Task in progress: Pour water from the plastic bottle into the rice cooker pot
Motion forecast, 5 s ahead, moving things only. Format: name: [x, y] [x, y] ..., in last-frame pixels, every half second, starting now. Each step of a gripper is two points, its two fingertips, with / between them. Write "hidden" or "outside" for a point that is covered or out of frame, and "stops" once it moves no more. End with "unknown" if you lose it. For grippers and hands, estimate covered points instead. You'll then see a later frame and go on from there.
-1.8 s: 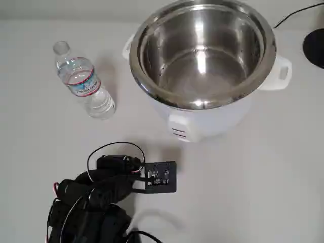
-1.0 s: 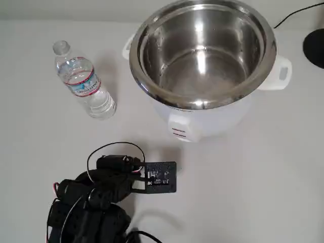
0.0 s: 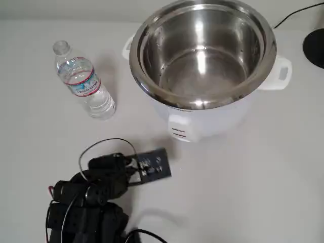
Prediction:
clear plastic water bottle: [85, 82] [85, 82] [85, 82] [85, 82] [85, 82] [89, 76] [89, 65] [73, 38] [99, 28] [124, 18] [145, 11]
gripper: [133, 165]/[133, 165] [110, 167]/[106, 165] [105, 123]/[68, 121] [124, 93]/[83, 90] [112, 85]/[71, 87] [111, 76]/[85, 79] [108, 74]/[95, 75] [89, 46]/[74, 47] [101, 22]/[83, 17] [118, 17]/[107, 1] [109, 7]/outside

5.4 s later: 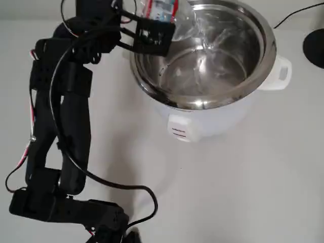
clear plastic water bottle: [154, 9] [162, 12] [167, 14] [168, 14] [172, 20] [175, 22] [171, 14] [166, 4] hidden [60, 4] [76, 39]
gripper: outside outside outside outside outside outside outside outside outside outside [92, 61]/[77, 61]

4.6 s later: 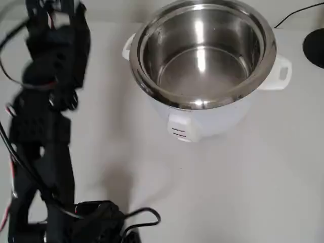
clear plastic water bottle: [60, 4] [79, 48] [91, 67] [95, 64] [98, 61] [96, 63] [94, 65] stops
gripper: [78, 1]/outside [94, 63]/[78, 64] [107, 79]/[87, 81] [111, 70]/[80, 74] [121, 73]/[87, 75] [109, 79]/[73, 82] [108, 90]/[69, 89] [122, 91]/[91, 73] [143, 143]/[142, 136] [148, 170]/[148, 170] [148, 171]/[148, 171]

